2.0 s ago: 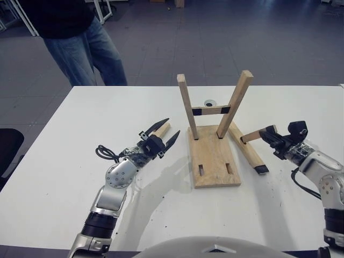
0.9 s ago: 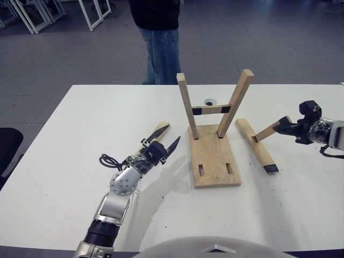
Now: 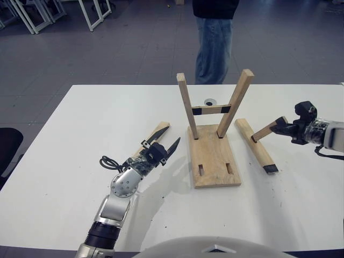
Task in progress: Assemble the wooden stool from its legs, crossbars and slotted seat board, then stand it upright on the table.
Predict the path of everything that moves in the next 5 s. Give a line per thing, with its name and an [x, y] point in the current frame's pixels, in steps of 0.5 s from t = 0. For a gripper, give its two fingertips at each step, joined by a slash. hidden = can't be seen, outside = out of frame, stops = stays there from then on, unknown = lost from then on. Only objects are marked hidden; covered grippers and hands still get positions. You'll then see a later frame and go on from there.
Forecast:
T-shaped wooden leg with crossbar: [260, 142] [268, 148] [267, 139] [263, 133] [266, 137] [266, 138] [263, 135] [262, 132] [261, 130] [262, 127] [258, 115]
left gripper: [169, 126]/[180, 138] [166, 128]/[178, 139] [168, 129]/[180, 139] [169, 129]/[181, 139] [167, 129]/[179, 139] [166, 131]/[178, 140] [166, 132]/[177, 141] [165, 133]/[176, 142] [166, 134]/[177, 144] [170, 135]/[180, 146] [173, 128]/[183, 137]
right gripper: [270, 128]/[276, 120] [279, 137]/[286, 128] [276, 126]/[281, 118] [269, 119]/[272, 110] [271, 121]/[275, 112] [269, 109]/[276, 104] [266, 98]/[274, 96] [278, 106]/[289, 103] [287, 124]/[299, 118] [269, 151]/[279, 142] [259, 134]/[272, 128]

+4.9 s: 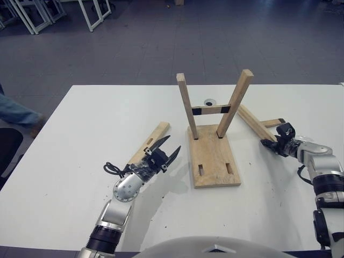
wooden stool seat with two legs: [213, 135] [213, 135] [213, 135] [213, 135] [213, 135] [213, 135] [213, 135] [211, 132] [206, 126] [203, 121] [203, 123]
T-shaped wooden leg with crossbar: [260, 125] [251, 77] [243, 30] [191, 43] [191, 52] [159, 68] [192, 130] [205, 142] [216, 145] [210, 141] [191, 139]
left gripper: [170, 135]/[181, 146] [183, 98]/[193, 102] [195, 60]/[206, 59] [207, 47]/[219, 44] [193, 64]/[205, 61] [163, 75]/[175, 80] [186, 131]/[195, 142] [197, 141]/[205, 153] [205, 142]/[213, 156] [192, 140]/[198, 159] [138, 138]/[149, 149]
right gripper: [261, 141]/[273, 135] [250, 106]/[268, 99] [240, 71]/[263, 63] [212, 87]/[228, 74] [210, 96]/[223, 83] [227, 139]/[234, 124] [232, 168]/[236, 154] [238, 168]/[242, 155] [249, 156]/[255, 144] [245, 154]/[252, 143] [224, 161]/[230, 150]

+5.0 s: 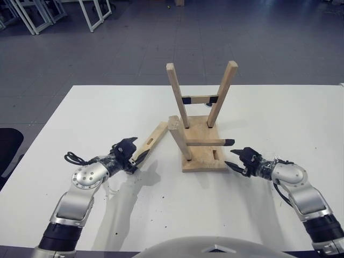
wooden stool seat with two legs: [203, 123] [201, 123] [201, 123] [201, 123] [201, 123] [201, 123] [199, 122] [197, 121] [193, 117] [189, 112] [184, 108]
T-shaped wooden leg with crossbar: [191, 139] [189, 139] [189, 139] [189, 139] [189, 139] [189, 139] [189, 138] [189, 137] [187, 132] [184, 125] [182, 118]
slotted wooden leg: [147, 148] [145, 143] [160, 100] [202, 49] [244, 66] [270, 59] [272, 83] [256, 121] [246, 128] [237, 127] [229, 127]
left gripper: [138, 138]/[149, 149] [133, 151]/[144, 157] [143, 122]/[154, 127] [166, 90]/[177, 102] [183, 111]/[193, 127] [165, 53]/[176, 64] [173, 15]/[190, 23] [171, 19]/[188, 27] [170, 29]/[186, 37] [168, 41]/[184, 50] [167, 54]/[181, 62]
right gripper: [224, 161]/[230, 150] [233, 127]/[242, 117] [236, 86]/[250, 83] [215, 89]/[225, 87] [207, 102]/[208, 93] [233, 81]/[231, 75] [246, 99]/[248, 91] [233, 136]/[238, 124] [226, 141]/[230, 128] [219, 137]/[224, 124] [213, 133]/[217, 120]

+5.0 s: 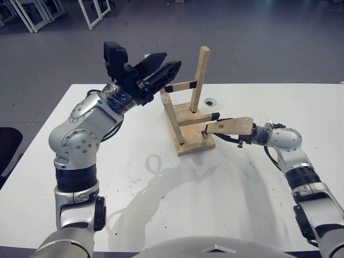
wooden stool seat with two legs: [184, 108] [177, 126] [188, 125] [198, 121] [202, 114] [202, 114] [204, 115] [205, 116] [207, 116] stops
T-shaped wooden leg with crossbar: [182, 118] [160, 144] [166, 140] [172, 133] [174, 121] [174, 121] [173, 124] [173, 126] [173, 127] [173, 125] [176, 124]
slotted wooden leg: [229, 127] [223, 153] [222, 145] [221, 137] [216, 129] [214, 131] [216, 134] [218, 136] [219, 138] stops
left gripper: [167, 54]/[181, 62] [145, 39]/[161, 46] [149, 44]/[165, 51] [162, 56]/[176, 68] [203, 98]/[203, 123] [198, 130]/[193, 141] [200, 133]/[196, 142] [201, 137]/[198, 144] [203, 138]/[200, 143] [203, 135]/[201, 140] [206, 134]/[203, 140]
right gripper: [213, 133]/[217, 120] [203, 163]/[205, 147] [205, 159]/[207, 144] [206, 153]/[209, 139] [202, 144]/[208, 132] [201, 146]/[208, 133] [203, 148]/[211, 135] [204, 150]/[213, 137] [205, 152]/[215, 139] [205, 153]/[217, 140] [206, 151]/[220, 139]

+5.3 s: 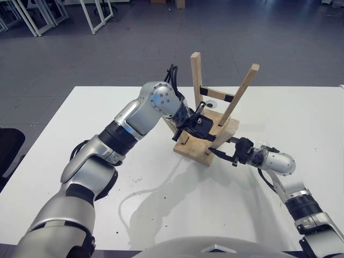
wooden stool seat with two legs: [209, 113] [206, 113] [205, 113] [205, 110] [206, 109] [212, 106] [214, 104] [208, 105] [208, 106] [212, 98] [220, 81]
T-shaped wooden leg with crossbar: [179, 123] [180, 121] [179, 120] [177, 111] [172, 110] [176, 106] [178, 104] [167, 101] [165, 100] [173, 88] [188, 65]
slotted wooden leg: [223, 136] [223, 134] [220, 131] [213, 125] [208, 128] [212, 125] [215, 123] [193, 124] [185, 128] [196, 110] [224, 75]
left gripper: [210, 134]/[207, 139] [211, 132]/[208, 140] [212, 110]/[212, 125] [210, 66]/[216, 81] [204, 109]/[205, 117] [185, 36]/[188, 51] [149, 3]/[157, 6] outside outside [194, 81]/[198, 84] [182, 64]/[187, 67]
right gripper: [208, 148]/[221, 137] [208, 147]/[218, 135] [207, 145]/[215, 133] [200, 140]/[210, 129] [197, 141]/[208, 130] [202, 140]/[214, 128] [224, 50]/[242, 35] [202, 107]/[213, 91] [214, 100]/[228, 86] [235, 69]/[255, 57] [245, 59]/[266, 48]

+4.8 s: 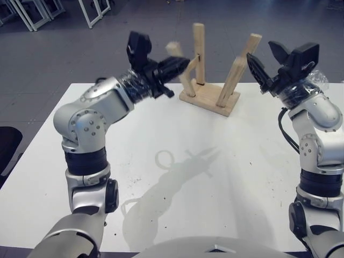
wooden stool seat with two legs: [218, 84] [222, 78] [222, 78] [222, 78] [222, 78] [222, 78] [222, 78] [222, 78] [222, 78] [221, 78] [218, 78]
T-shaped wooden leg with crossbar: [184, 70] [191, 60] [191, 60] [191, 60] [191, 60] [191, 60] [191, 60] [191, 60] [191, 60] [187, 59] [185, 64]
slotted wooden leg: [215, 77] [233, 73] [233, 73] [233, 73] [233, 73] [233, 73] [233, 73] [233, 73] [227, 73] [197, 75] [196, 79]
left gripper: [185, 58]/[190, 61] [180, 74]/[185, 76] [181, 86]/[186, 88] [181, 89]/[185, 91] [173, 79]/[176, 80] [179, 81]/[182, 82] [180, 82]/[184, 83] [177, 69]/[182, 71] [175, 48]/[187, 53] [150, 51]/[168, 57] [164, 60]/[183, 68]
right gripper: [247, 53]/[269, 42] [243, 69]/[263, 59] [246, 78]/[262, 71] [250, 74]/[264, 69] [244, 73]/[254, 70] [248, 59]/[260, 55] [246, 57]/[257, 52] [243, 62]/[254, 57] [241, 71]/[254, 68] [235, 80]/[253, 77] [234, 87]/[255, 83]

